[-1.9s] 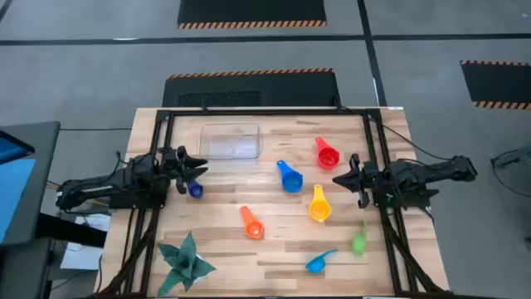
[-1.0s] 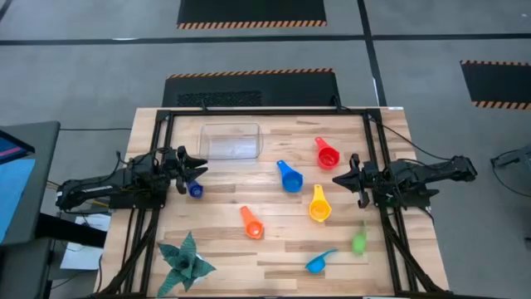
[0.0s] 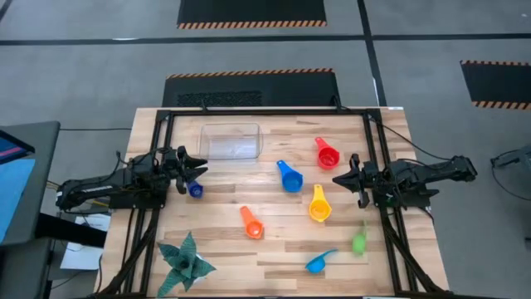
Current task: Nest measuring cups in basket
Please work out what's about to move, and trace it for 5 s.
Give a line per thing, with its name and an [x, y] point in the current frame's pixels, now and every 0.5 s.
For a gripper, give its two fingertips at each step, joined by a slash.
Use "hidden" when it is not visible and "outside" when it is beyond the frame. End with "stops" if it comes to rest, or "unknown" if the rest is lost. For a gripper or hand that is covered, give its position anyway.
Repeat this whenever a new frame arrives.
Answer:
robot's left gripper: [208, 162]/[208, 168] [208, 162]/[208, 168] [208, 162]/[208, 168] [207, 161]/[208, 169] [207, 160]/[208, 166] [205, 154]/[206, 157] [204, 150]/[204, 153] [202, 147]/[202, 149] [182, 128]/[180, 130] [213, 110]/[216, 115] [281, 98]/[285, 106]
robot's right gripper: [333, 181]/[333, 180] [333, 181]/[333, 180] [333, 181]/[333, 180] [333, 181]/[333, 180] [334, 177]/[334, 176] [335, 168]/[335, 167] [336, 167]/[335, 166] [338, 162]/[337, 161] [352, 143]/[352, 142] [352, 139]/[352, 138] [342, 152]/[343, 151]

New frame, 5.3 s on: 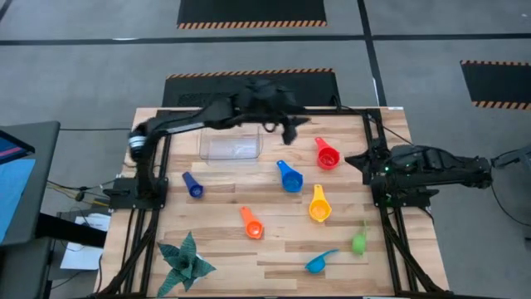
red measuring cup: [327, 154] [327, 154] [327, 154] [323, 153] [319, 150] [315, 149] [311, 147] stops
robot's left gripper: [308, 111]/[310, 120] [335, 131]/[337, 140] [325, 132]/[327, 141] [299, 128]/[300, 137] [281, 129]/[282, 138] [262, 123]/[263, 131] [300, 139]/[298, 147] [303, 152]/[300, 159] stops
robot's right gripper: [345, 161]/[345, 160] [351, 175]/[352, 175] [339, 169]/[340, 168] [345, 165]/[346, 164] [329, 159]/[329, 159] [326, 156]/[327, 155] [352, 157]/[353, 157] [350, 159]/[351, 158] [349, 159]/[350, 158] [348, 163]/[349, 163] [348, 164]/[349, 163]

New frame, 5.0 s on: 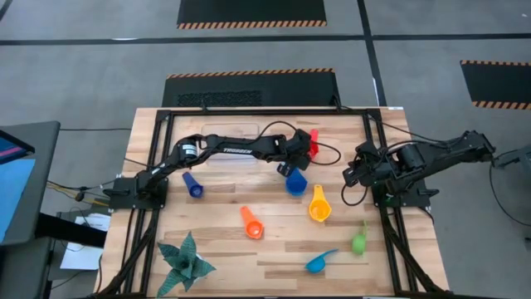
red measuring cup: [309, 145] [304, 135] [278, 120] [251, 131] [223, 141] [232, 145] stops
robot's left gripper: [305, 150]/[301, 157] [302, 150]/[302, 151] [283, 138]/[283, 138] [240, 135]/[240, 135] [241, 141]/[241, 141] [248, 149]/[248, 149] [246, 149]/[248, 151] [252, 140]/[256, 143] [259, 168]/[259, 174] [274, 175]/[273, 181] [296, 177]/[293, 182]
robot's right gripper: [348, 164]/[349, 163] [348, 164]/[349, 163] [348, 162]/[349, 162] [346, 157]/[347, 157] [346, 159]/[347, 158] [346, 159]/[347, 159] [346, 160]/[347, 159] [346, 160]/[347, 159] [329, 166]/[329, 165] [336, 153]/[337, 153] [350, 152]/[350, 151]

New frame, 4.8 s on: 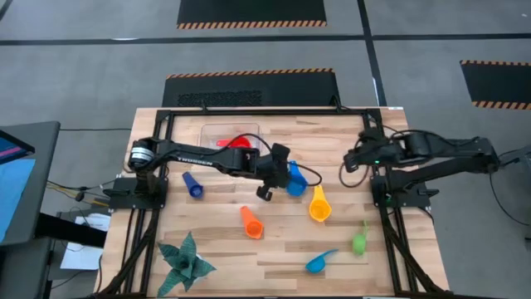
blue measuring cup: [295, 180] [295, 180] [295, 180] [295, 179] [293, 176] [274, 151] hidden hidden hidden hidden [236, 147]
robot's left gripper: [288, 172]/[286, 178] [292, 183]/[289, 188] [291, 188]/[288, 192] [294, 190]/[291, 194] [291, 190]/[289, 194] [284, 169]/[284, 169] [237, 134]/[237, 134] [242, 147]/[242, 147] [246, 152]/[246, 152] stops

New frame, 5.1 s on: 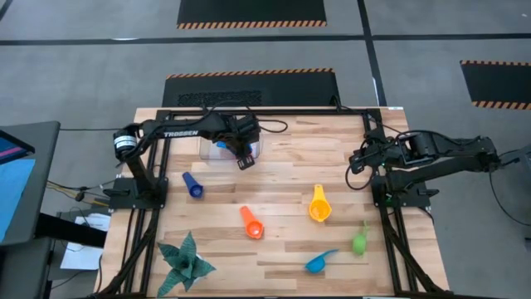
yellow measuring cup: [319, 205] [319, 205] [319, 205] [319, 205] [315, 202] [296, 188] stops
teal measuring cup: [319, 262] [319, 262] [319, 262] [319, 262] [319, 262] [319, 262] [319, 262] [319, 262] [319, 262] [314, 260] [304, 253]
robot's left gripper: [247, 150]/[248, 153] [281, 157]/[282, 161] [281, 164]/[281, 169] [238, 158]/[238, 163] [213, 153]/[214, 157] [213, 158]/[214, 163] [216, 158]/[217, 163] [224, 157]/[225, 162] stops
robot's right gripper: [353, 153]/[354, 152] [352, 153]/[353, 153] [340, 173]/[341, 172] [340, 209]/[341, 208] [323, 213]/[323, 213] [327, 197]/[327, 197] [360, 219]/[360, 219] [384, 251]/[384, 251] [366, 240]/[366, 240] [343, 234]/[343, 234] [337, 266]/[337, 266]

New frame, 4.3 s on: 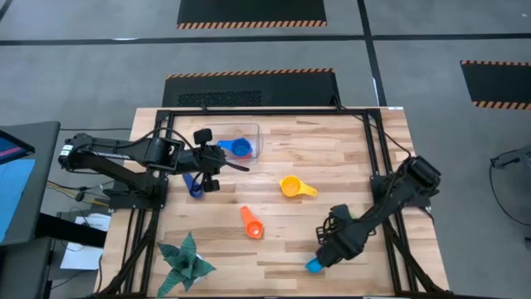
yellow measuring cup: [296, 187] [296, 187] [296, 187] [296, 187] [296, 187] [296, 187] [297, 187] [298, 187] [296, 185] [289, 169] [282, 132]
teal measuring cup: [319, 262] [308, 256] [297, 249] [287, 243] stops
robot's left gripper: [226, 156]/[227, 161] [226, 156]/[227, 161] [229, 156]/[230, 161] [229, 156]/[230, 161] [243, 160]/[244, 165] [284, 178]/[284, 182] [288, 185]/[285, 193] [288, 187]/[282, 194] [286, 184]/[281, 191] [284, 191]/[284, 191] [293, 152]/[293, 152]
robot's right gripper: [346, 227]/[346, 227] [337, 260]/[337, 260] [311, 247]/[311, 247] [318, 237]/[318, 237] [312, 176]/[312, 176] [349, 117]/[349, 117] [356, 119]/[357, 118] stops

